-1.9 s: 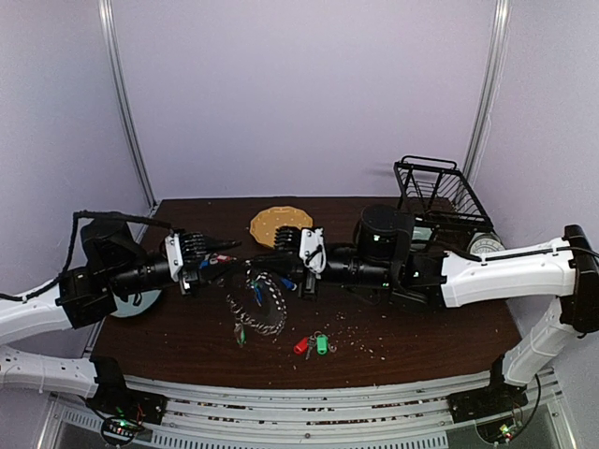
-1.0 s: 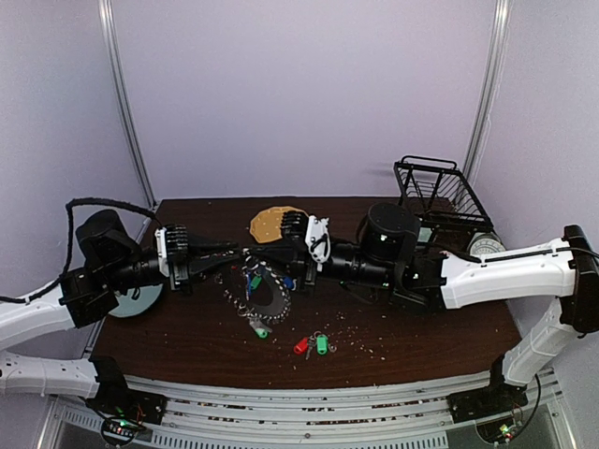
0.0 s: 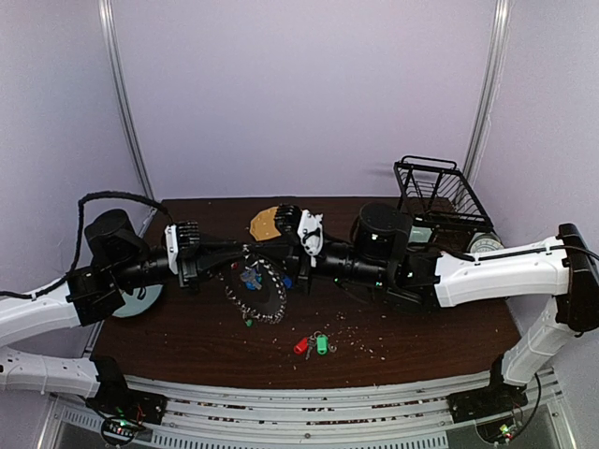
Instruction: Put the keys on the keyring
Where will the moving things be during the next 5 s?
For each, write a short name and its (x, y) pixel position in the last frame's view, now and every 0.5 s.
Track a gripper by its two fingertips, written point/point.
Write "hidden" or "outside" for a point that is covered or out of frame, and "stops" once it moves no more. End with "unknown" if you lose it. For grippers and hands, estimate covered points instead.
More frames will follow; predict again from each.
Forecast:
large metal keyring disc with tagged keys: (255, 285) (256, 284) (257, 286) (252, 292) (253, 293) (252, 290) (249, 289) (246, 288) (244, 287) (242, 287) (245, 291)
left gripper: (244, 248)/(244, 253) (245, 246)/(245, 251) (246, 246)/(246, 250) (235, 261)/(235, 265) (238, 262)/(238, 265) (239, 258)/(239, 260) (238, 256)/(238, 259) (238, 255)/(238, 258) (237, 255)/(237, 258) (237, 255)/(237, 259) (235, 251)/(238, 261)
right gripper: (246, 245)/(246, 249) (246, 244)/(246, 248) (246, 244)/(246, 248) (260, 238)/(259, 257) (252, 244)/(252, 260) (242, 244)/(242, 257) (239, 249)/(238, 259) (236, 252)/(236, 258) (234, 253)/(234, 258) (233, 253)/(233, 258) (238, 256)/(238, 260)

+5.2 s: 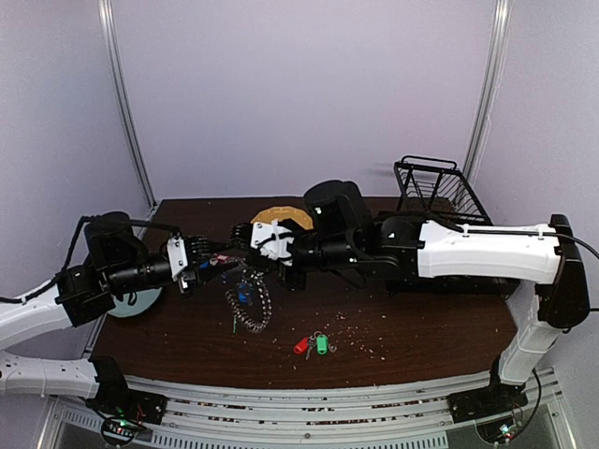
large metal keyring disc with tagged keys: (249, 295) (256, 289) (262, 286) (260, 285) (259, 290) (258, 289) (263, 288) (262, 292) (255, 300) (247, 309) (246, 313)
left gripper: (233, 246)/(240, 263) (247, 251)/(247, 271) (253, 252)/(253, 258) (252, 250)/(252, 255) (253, 250)/(253, 257) (254, 251)/(254, 257) (255, 254)/(255, 259) (252, 261)/(252, 265) (246, 271)/(246, 275) (241, 280)/(241, 284) (239, 284)/(239, 288)
right gripper: (242, 258)/(242, 262) (255, 254)/(255, 258) (255, 252)/(255, 256) (254, 250)/(254, 254) (254, 252)/(254, 256) (256, 251)/(256, 255) (256, 250)/(256, 254) (257, 242)/(256, 257) (281, 262)/(281, 278) (305, 306)/(310, 312) (316, 330)/(323, 333)

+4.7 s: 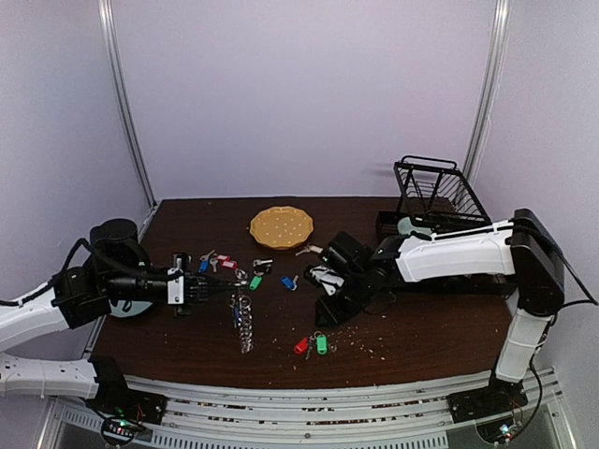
large metal keyring disc with tagged keys: (243, 312) (247, 313) (250, 316) (249, 313) (247, 313) (256, 316) (266, 327) (268, 323) (272, 323) (287, 340) (291, 339)
key with green tag: (324, 344) (324, 345) (323, 347) (323, 348) (319, 339) (307, 287) (296, 292) (285, 308) (295, 302) (335, 292) (313, 297)
left gripper: (239, 283)/(239, 287) (240, 284)/(240, 288) (241, 285)/(241, 289) (241, 284)/(241, 288) (243, 284)/(243, 287) (251, 288)/(251, 291) (261, 300)/(261, 304) (263, 298)/(263, 301) (267, 296)/(267, 299) (283, 308)/(283, 312) (291, 308)/(291, 312)
right gripper: (315, 324)/(322, 326) (316, 335)/(323, 338) (315, 338)/(321, 340) (314, 339)/(319, 340) (310, 328)/(314, 330) (301, 275)/(304, 277) (293, 280)/(296, 283) (283, 294)/(286, 297) (290, 294)/(293, 297) (330, 279)/(330, 283) (310, 284)/(310, 288)

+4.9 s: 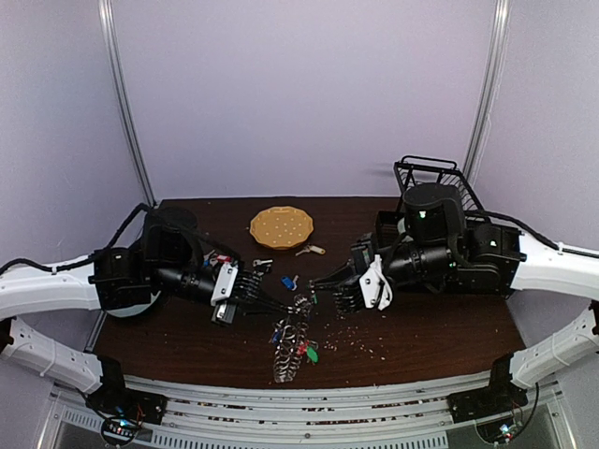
large metal keyring disc with tagged keys: (292, 340) (289, 338) (294, 341) (295, 342) (300, 342) (300, 342) (292, 334) (282, 304) (290, 322) (282, 321) (280, 318)
key with green tag: (314, 296) (308, 305) (310, 312) (307, 313) (298, 305) (295, 302) (301, 289) (314, 263) (295, 306) stops
left gripper: (291, 309)/(291, 312) (294, 308)/(294, 311) (296, 311)/(296, 314) (296, 311)/(296, 314) (296, 310)/(296, 313) (294, 311)/(294, 315) (292, 299)/(292, 302) (282, 281)/(282, 284) (281, 294)/(281, 297) (276, 293)/(276, 297) (275, 293)/(275, 297)
right gripper: (311, 283)/(311, 286) (308, 293)/(308, 298) (307, 303)/(307, 307) (305, 305)/(305, 309) (299, 305)/(299, 309) (294, 300)/(294, 305) (296, 276)/(297, 281) (310, 246)/(311, 250) (289, 294)/(291, 297) stops

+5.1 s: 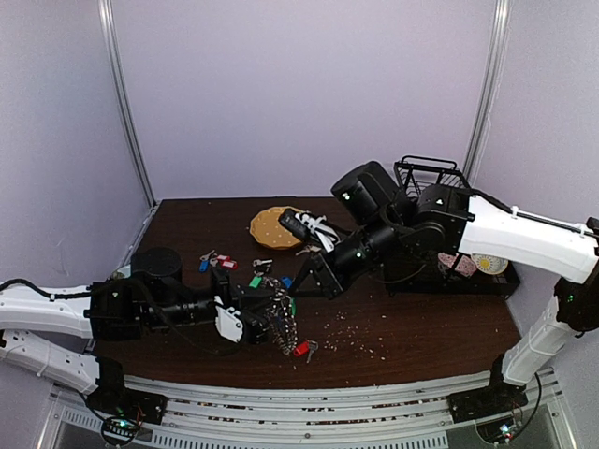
large metal keyring disc with tagged keys: (280, 317) (280, 323) (282, 328) (285, 318) (293, 345) (305, 354) (304, 356) (306, 359) (315, 357) (311, 350) (298, 339)
key with green tag: (292, 305) (286, 309) (291, 308) (291, 307) (336, 301) (326, 325) (329, 333) (331, 333) (327, 322) (328, 310) (343, 271)
left gripper: (275, 293)/(275, 297) (276, 296)/(276, 299) (278, 298)/(278, 302) (281, 296)/(281, 300) (292, 314)/(292, 318) (304, 326)/(304, 330) (312, 325)/(312, 329) (315, 328)/(315, 332) (318, 328)/(318, 331) (315, 325)/(315, 328) (297, 305)/(297, 309)
right gripper: (288, 293)/(290, 296) (282, 296)/(284, 298) (283, 294)/(285, 297) (286, 294)/(288, 297) (327, 285)/(328, 289) (324, 312)/(324, 315) (325, 320)/(326, 324) (325, 321)/(326, 326) (324, 321)/(325, 326) (322, 305)/(323, 310) (335, 262)/(337, 266)

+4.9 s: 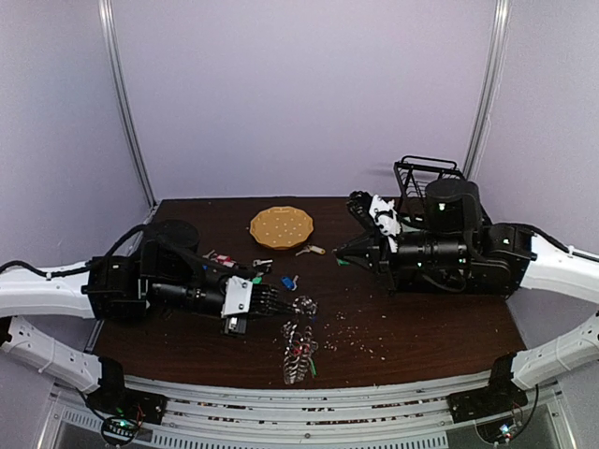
large metal keyring disc with tagged keys: (299, 341) (288, 323) (284, 314) (293, 319) (296, 314) (296, 309) (297, 317) (303, 321) (301, 310) (295, 300) (285, 290)
key with green tag: (342, 259) (352, 357) (354, 361) stops
left gripper: (299, 308)/(299, 311) (282, 284)/(282, 287) (279, 286)/(279, 290) (286, 280)/(286, 284) (291, 276)/(291, 280) (289, 274)/(289, 281) (285, 267)/(283, 293) (297, 275)/(295, 291) (296, 272)/(294, 285) (290, 260)/(290, 274) (281, 239)/(285, 255)
right gripper: (333, 251)/(335, 254) (344, 345)/(349, 348) (315, 291)/(317, 295) (298, 271)/(301, 291) (294, 264)/(295, 280) (291, 271)/(291, 277) (298, 280)/(298, 283) (301, 282)/(301, 286) (297, 271)/(297, 275) (293, 260)/(293, 264) (292, 253)/(292, 256)

